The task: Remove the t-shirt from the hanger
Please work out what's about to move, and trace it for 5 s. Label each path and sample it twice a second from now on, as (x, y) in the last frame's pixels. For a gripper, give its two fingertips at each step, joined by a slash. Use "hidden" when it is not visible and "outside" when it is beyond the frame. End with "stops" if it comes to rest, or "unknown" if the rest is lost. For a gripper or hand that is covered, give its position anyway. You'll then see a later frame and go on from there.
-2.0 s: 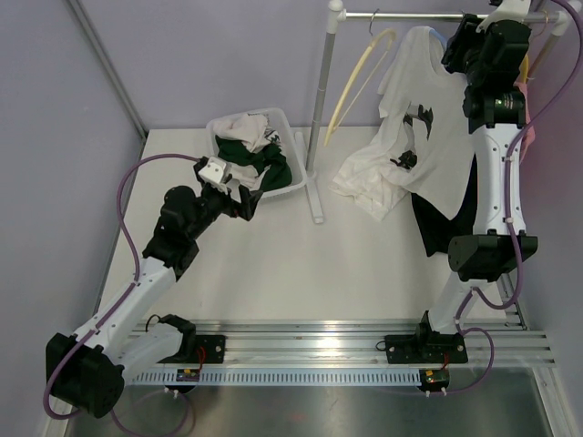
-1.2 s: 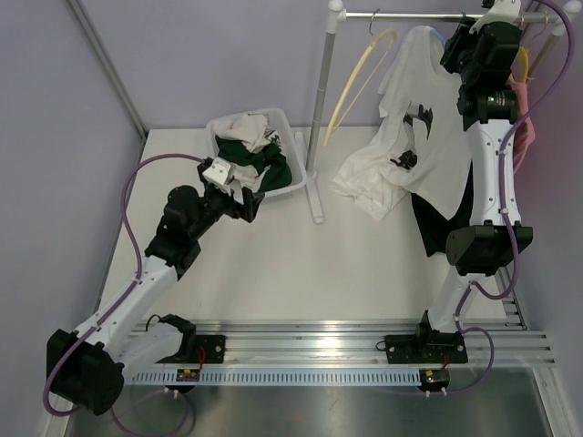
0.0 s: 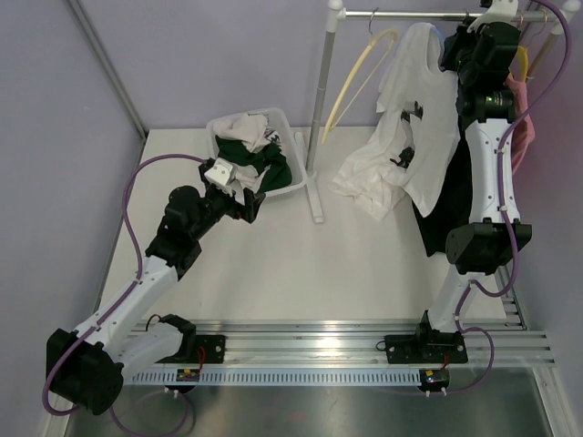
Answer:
white printed t-shirt: (407, 134) (409, 135) (412, 137) (413, 148) (418, 171) (414, 204) (408, 221) (404, 235) (387, 241) (366, 237) (340, 232)
blue hanger: (444, 75) (444, 75) (444, 75) (452, 89) (457, 121) (440, 166) (426, 191) (410, 204) (386, 217) (359, 213) (332, 205)
cream hanger: (358, 79) (357, 80) (356, 80) (364, 83) (367, 84) (365, 85) (370, 84) stops
robot's left gripper: (236, 177)/(264, 193) (236, 177)/(264, 193) (236, 177)/(264, 193) (235, 177)/(264, 193) (242, 179)/(269, 197) (253, 189)/(276, 212) (255, 189)/(278, 212) (253, 188)/(277, 209) (248, 185)/(274, 205) (249, 187)/(275, 206) (244, 184)/(270, 198)
robot's right gripper: (448, 41)/(449, 41) (450, 45)/(451, 45) (453, 45)/(454, 45) (461, 61)/(462, 61) (479, 91)/(480, 91) (456, 143)/(456, 143) (435, 156)/(436, 156) (418, 176)/(419, 176) (370, 193)/(371, 193) (351, 189)/(352, 188) (330, 179)/(331, 178)

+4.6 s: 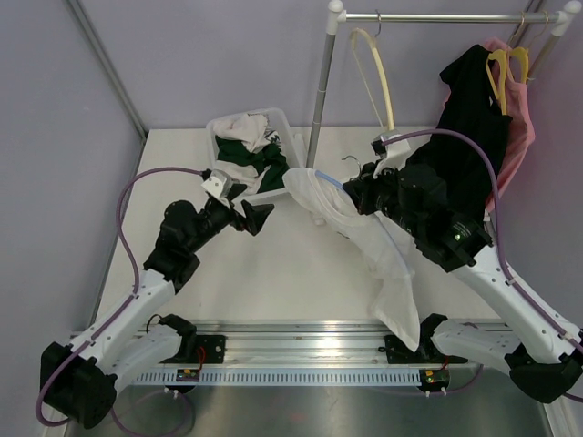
white printed t-shirt: (360, 235) (334, 233) (319, 239) (313, 242) (312, 244) (312, 248) (314, 253) (309, 253) (308, 250) (303, 243) (298, 228)
blue hanger: (351, 209) (326, 204) (307, 206) (293, 210) (284, 216) (281, 218) (285, 225) (293, 231) (290, 230) (292, 216) (287, 179)
robot's left gripper: (247, 186)/(273, 204) (244, 183)/(270, 196) (243, 185)/(269, 195) (240, 182)/(267, 192) (240, 182)/(256, 186) (242, 183)/(245, 184) (241, 183)/(242, 183) (238, 179)/(238, 179) (229, 179)/(230, 179) stops
robot's right gripper: (346, 184)/(347, 184) (318, 179)/(319, 179) (294, 184)/(295, 184) (276, 191)/(277, 190) (264, 194)/(265, 193) (269, 193)/(270, 193) (274, 199)/(274, 199) (294, 215)/(294, 215) (285, 232)/(286, 231) (299, 225)/(300, 225) (312, 202)/(313, 202)

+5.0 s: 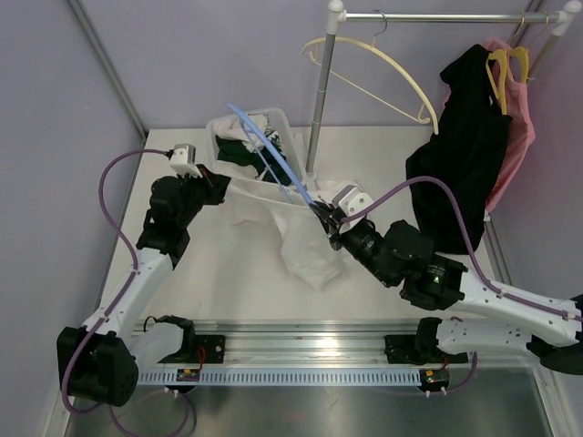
white printed t-shirt: (298, 228) (301, 233) (304, 238) stops
blue hanger: (287, 178) (290, 158) (293, 138) (281, 136) (270, 142) (269, 155) (274, 171) (324, 181) (332, 189) (334, 189) (336, 186)
robot's left gripper: (228, 175)/(228, 175) (250, 187)/(256, 189) (243, 184)/(265, 195) (253, 185)/(276, 206) (260, 187)/(283, 206) (267, 194)/(286, 219) (273, 200)/(292, 226) (272, 198)/(291, 224) (271, 201)/(291, 226) (269, 196)/(290, 220) (247, 183)/(272, 197)
robot's right gripper: (313, 202)/(313, 202) (305, 177)/(305, 176) (314, 157)/(314, 157) (293, 163)/(294, 163) (290, 159)/(290, 159) (288, 154)/(289, 154) (283, 154)/(283, 154) (312, 160)/(312, 160) (317, 202)/(339, 198) (342, 195)/(363, 193) (329, 195)/(349, 189)

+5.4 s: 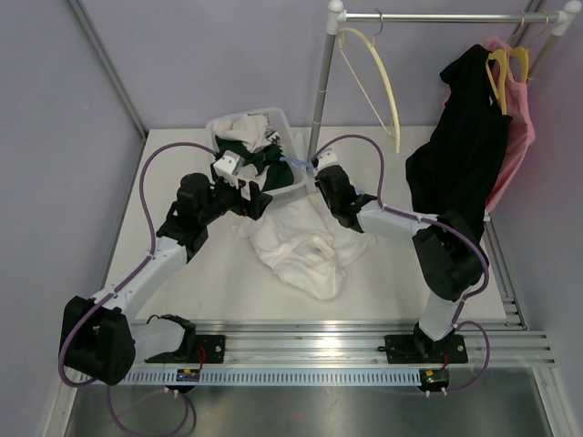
blue hanger: (337, 184) (347, 174) (338, 182) (326, 183) (309, 175) (290, 171) (284, 172) (297, 174) (307, 185) (298, 196) (295, 198)
robot's left gripper: (246, 182)/(271, 196) (246, 182)/(271, 195) (238, 179)/(264, 190) (234, 174)/(259, 187) (254, 189)/(270, 214) (245, 190)/(262, 222) (243, 188)/(261, 218) (237, 195)/(254, 231) (237, 188)/(242, 214) (235, 199)/(238, 225) (237, 211)/(237, 212)
robot's right gripper: (334, 192)/(343, 189) (350, 178)/(350, 178) (329, 186)/(329, 186) (337, 182)/(337, 182) (346, 161)/(346, 161) (304, 171)/(304, 171) (297, 175)/(297, 175) (318, 175)/(318, 175) (325, 191)/(325, 191) (318, 199)/(318, 199) (313, 200)/(313, 200)

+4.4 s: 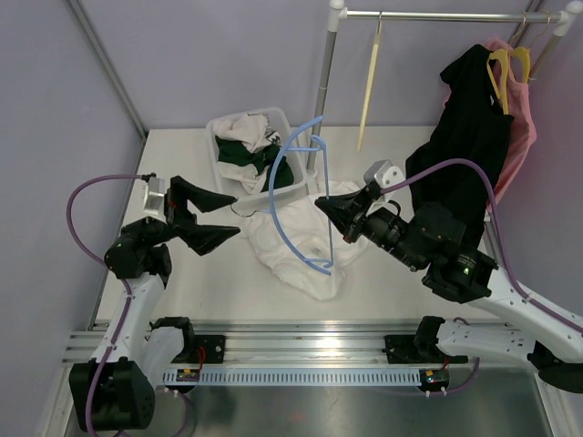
blue hanger: (299, 196) (296, 198) (296, 194) (278, 184) (255, 187) (236, 181) (228, 184) (220, 189) (217, 192) stops
cream hanger: (370, 82) (369, 82) (365, 81) (363, 80) (364, 79) (360, 79) (364, 78) (362, 77) stops
robot's left gripper: (235, 198)/(238, 226) (237, 211)/(237, 212) (236, 208)/(236, 209) (231, 191)/(231, 191) (221, 172)/(221, 173) (204, 166)/(204, 166) (196, 166)/(196, 166) (191, 172)/(191, 172) stops
robot's right gripper: (318, 198)/(318, 198) (314, 200)/(314, 200) (304, 196)/(315, 187) (301, 198)/(328, 180) (292, 202)/(322, 186) (255, 201)/(282, 188) (221, 199)/(247, 185) (208, 202)/(233, 187) (206, 203)/(224, 192) (201, 209)/(218, 199) (207, 214)/(222, 205)

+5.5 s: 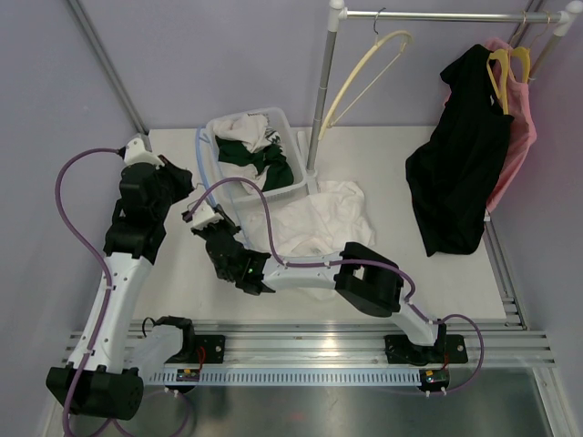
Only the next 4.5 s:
blue hanger: (220, 196) (227, 203) (241, 207) (272, 215) (311, 223) (344, 197) (372, 162) (398, 148) (411, 137) (419, 120)
robot's left gripper: (186, 173)/(188, 172) (173, 175)/(202, 161) (169, 173)/(198, 158) (167, 171)/(197, 158) (172, 172)/(202, 163) (175, 171)/(205, 165) (173, 170)/(204, 165) (177, 169)/(208, 166) stops
robot's right gripper: (216, 206)/(219, 205) (218, 209)/(221, 208) (238, 217)/(240, 216) (257, 212)/(260, 210) (307, 228)/(310, 226) (359, 214)/(362, 212) (380, 185)/(383, 184) (408, 162)/(412, 162) (416, 140)/(420, 141) (428, 105)/(432, 106)

